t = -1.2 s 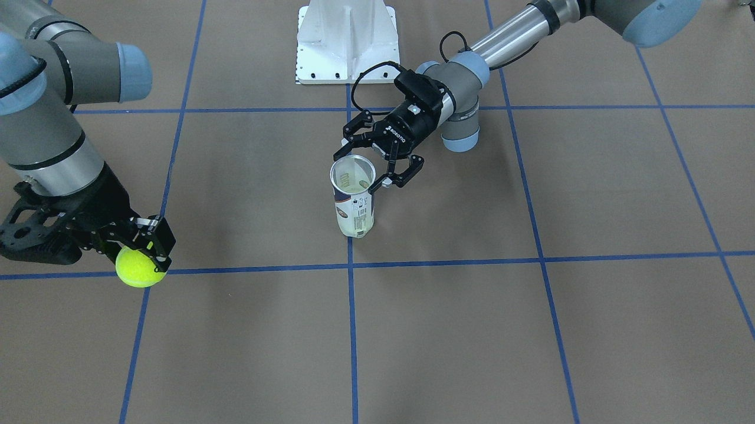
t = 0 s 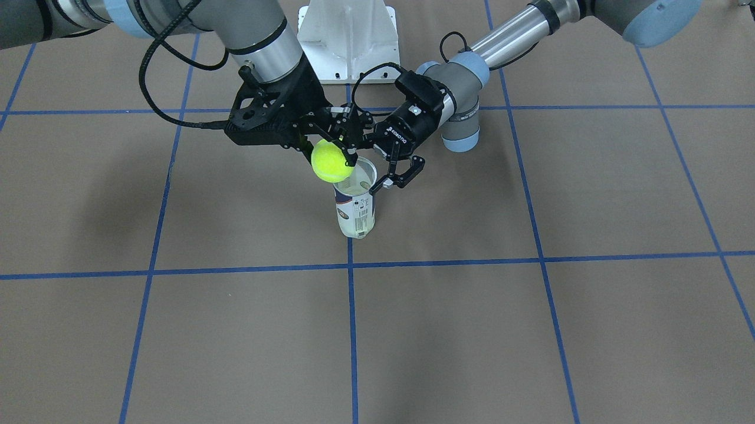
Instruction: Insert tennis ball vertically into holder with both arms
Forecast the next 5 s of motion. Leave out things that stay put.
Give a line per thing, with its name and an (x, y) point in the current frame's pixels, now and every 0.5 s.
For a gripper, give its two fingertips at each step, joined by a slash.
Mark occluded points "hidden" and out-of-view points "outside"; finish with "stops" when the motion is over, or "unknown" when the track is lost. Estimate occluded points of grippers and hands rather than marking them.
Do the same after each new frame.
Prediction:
yellow tennis ball: (333, 161) (340, 174) (348, 186) (355, 199) stops
robot's left gripper: (368, 191)/(337, 164) (369, 192)/(337, 163) (369, 192)/(337, 163) (369, 192)/(338, 163) (371, 192)/(338, 162) (400, 183)/(361, 150) (472, 176)/(429, 145) (571, 242)/(516, 225) (661, 290)/(603, 280) (709, 278)/(652, 274) (753, 240)/(703, 240)
robot's right gripper: (353, 165)/(319, 165) (373, 166)/(339, 166) (374, 169)/(340, 168) (379, 167)/(332, 166) (378, 166)/(330, 166) (355, 175)/(308, 174) (303, 192)/(255, 192) (240, 219)/(189, 220) (181, 233)/(129, 234) (79, 234)/(22, 239) outside

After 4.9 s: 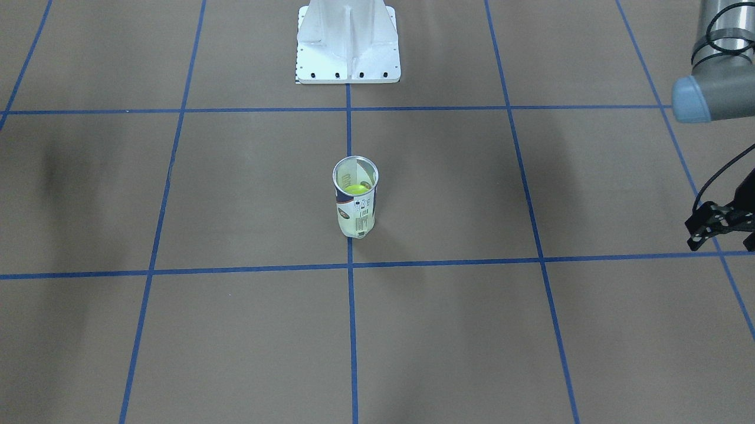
robot's left gripper: (746, 247)/(694, 246) outside/(736, 211) outside outside outside outside outside outside outside stops

